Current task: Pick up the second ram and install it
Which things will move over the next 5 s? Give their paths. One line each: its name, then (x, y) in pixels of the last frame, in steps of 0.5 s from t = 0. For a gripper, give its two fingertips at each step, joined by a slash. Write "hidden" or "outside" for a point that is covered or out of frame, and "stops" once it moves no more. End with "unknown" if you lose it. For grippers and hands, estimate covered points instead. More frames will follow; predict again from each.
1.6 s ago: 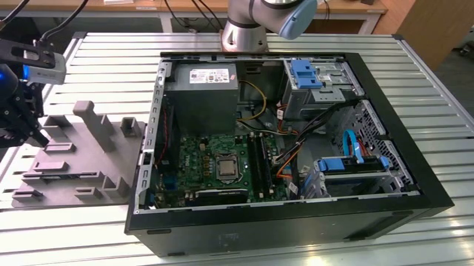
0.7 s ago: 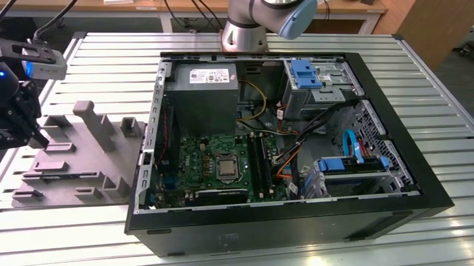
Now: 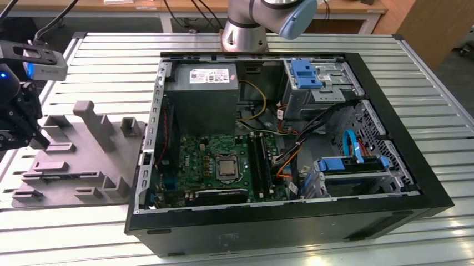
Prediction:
gripper: (45, 149)/(45, 149) (48, 151)/(48, 152) (49, 153)/(49, 153) (49, 154)/(49, 155) (49, 156)/(49, 156) (49, 158)/(49, 158) (51, 160)/(51, 160) (52, 162)/(52, 162) (53, 162)/(53, 163) (53, 165)/(53, 165) (54, 167)/(54, 167)

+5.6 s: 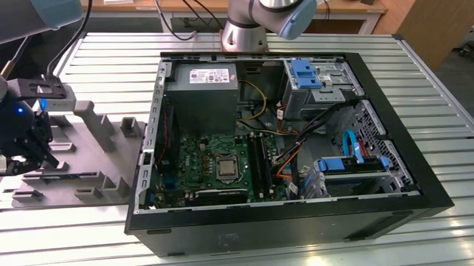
gripper: (55, 168)/(55, 169) (56, 169)/(55, 170) (56, 171)/(56, 171) (57, 172)/(57, 173) (58, 173)/(57, 173) (59, 171)/(57, 175) (60, 166)/(55, 179) (61, 166)/(55, 181) (61, 168)/(56, 183) stops

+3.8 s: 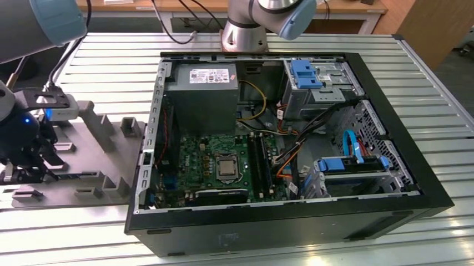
gripper: (61, 167)/(56, 182) (61, 169)/(57, 184) (63, 171)/(58, 186) (63, 171)/(58, 186) (63, 172)/(59, 185) (62, 176)/(60, 181) stops

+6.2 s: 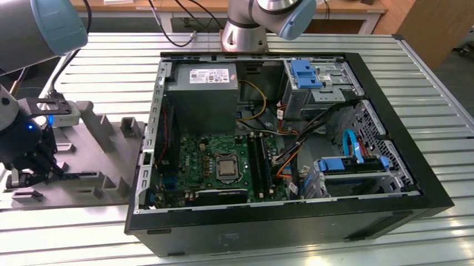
RAM stick: (61, 177) (61, 177) (60, 176) (60, 175) (59, 174) (58, 173) (56, 171) (53, 169) stops
gripper: (61, 178)/(60, 179) (61, 178)/(60, 179) (61, 178)/(60, 179) (60, 177)/(60, 178) (58, 176)/(58, 177) (56, 174)/(56, 175) (53, 172)/(53, 173) (50, 169)/(50, 171) stops

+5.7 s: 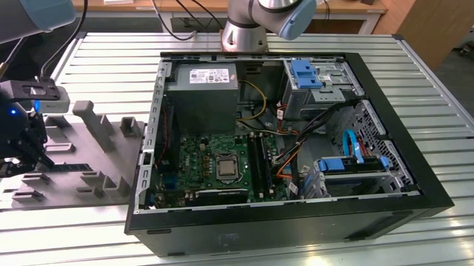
RAM stick: (52, 168) (49, 166) (47, 163) (43, 159) (37, 155) (31, 150) (26, 145) (20, 140) (13, 134) (6, 127) (3, 120)
gripper: (51, 169)/(50, 170) (49, 168)/(49, 170) (45, 165)/(45, 166) (40, 160)/(39, 162) (34, 156)/(34, 157) (29, 152)/(29, 153) (24, 147)/(23, 148) (17, 141)/(16, 143) (9, 135)/(8, 136) (0, 128)/outside outside

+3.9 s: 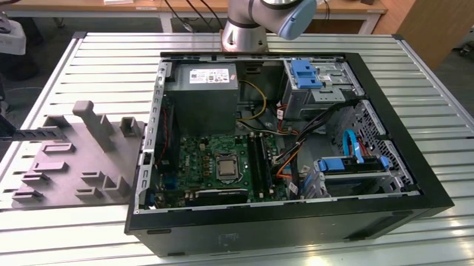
RAM stick: (14, 135) (8, 128) (3, 121) (0, 115) (0, 115) (1, 114) (2, 114) (17, 114) (32, 114) (46, 113) (62, 112)
gripper: (10, 136)/(9, 137) (2, 129)/(1, 131) outside outside outside outside outside (9, 115)/(8, 117) (24, 115)/(23, 116) (40, 114)/(39, 116) (56, 114)/(56, 115)

